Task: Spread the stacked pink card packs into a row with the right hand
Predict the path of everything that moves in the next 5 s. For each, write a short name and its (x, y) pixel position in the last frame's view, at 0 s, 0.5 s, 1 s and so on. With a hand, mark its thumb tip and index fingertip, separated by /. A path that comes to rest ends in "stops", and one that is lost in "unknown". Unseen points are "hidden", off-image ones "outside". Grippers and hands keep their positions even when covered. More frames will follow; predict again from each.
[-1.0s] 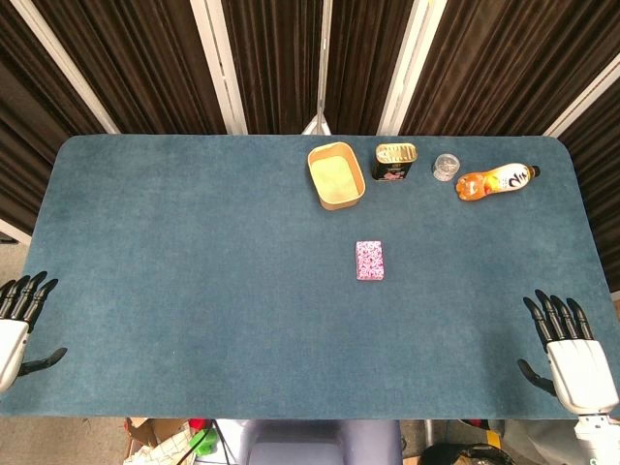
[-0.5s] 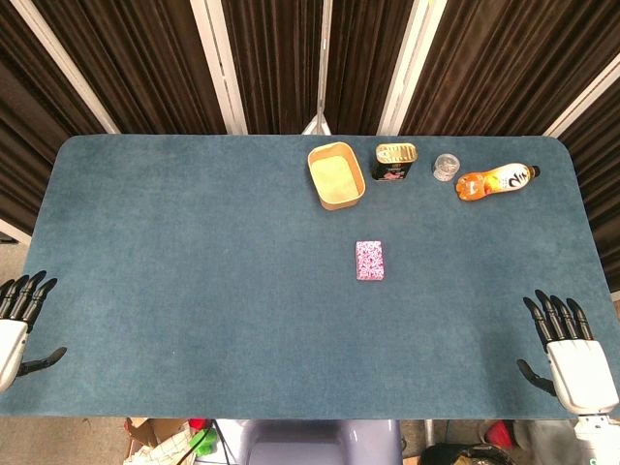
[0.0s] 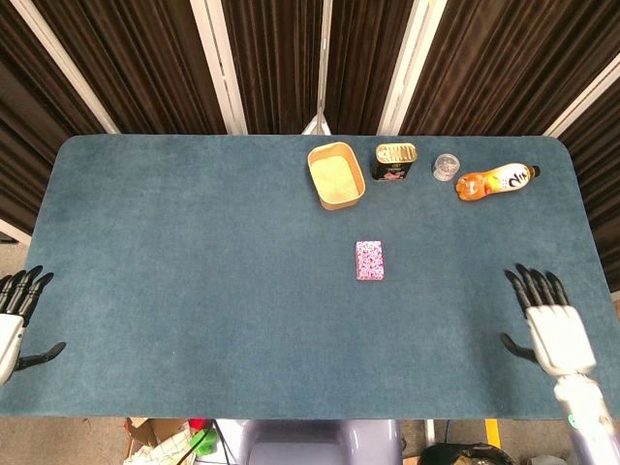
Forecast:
pink patterned card pack: (369, 260) (369, 260) (369, 260) (369, 260) (369, 260) (369, 261) (370, 262) (381, 262) (410, 265) (408, 268) (406, 268)
pink patterned card pack: (369, 262) (369, 262) (369, 262) (369, 262) (369, 262) (369, 262) (370, 264) (380, 264) (409, 266) stops
right robot hand: (502, 335)/(506, 271) (441, 302)/(431, 242) (395, 292)/(384, 237) (381, 290)/(371, 237) (374, 288)/(363, 236) (373, 287)/(363, 237) (375, 286)/(366, 240) (386, 286)/(378, 241) (414, 289)/(407, 244) (410, 292)/(403, 246) (411, 292)/(402, 240)

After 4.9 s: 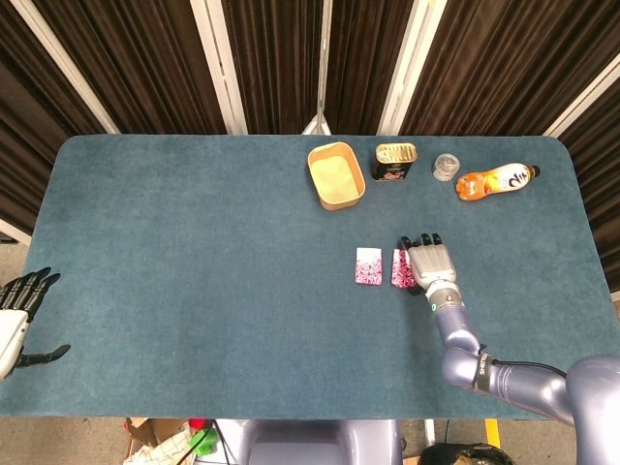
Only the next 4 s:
pink patterned card pack: (406, 268) (407, 267) (407, 267) (407, 267) (405, 266) (405, 264) (431, 273) (441, 278) (440, 279)
right robot hand: (410, 292)/(401, 240) (413, 293)/(405, 240) (409, 291)/(400, 237) (405, 291)/(397, 238) (403, 289)/(398, 244) (403, 286)/(399, 241) (428, 295)/(427, 250) (440, 303)/(438, 254) (442, 308)/(438, 253)

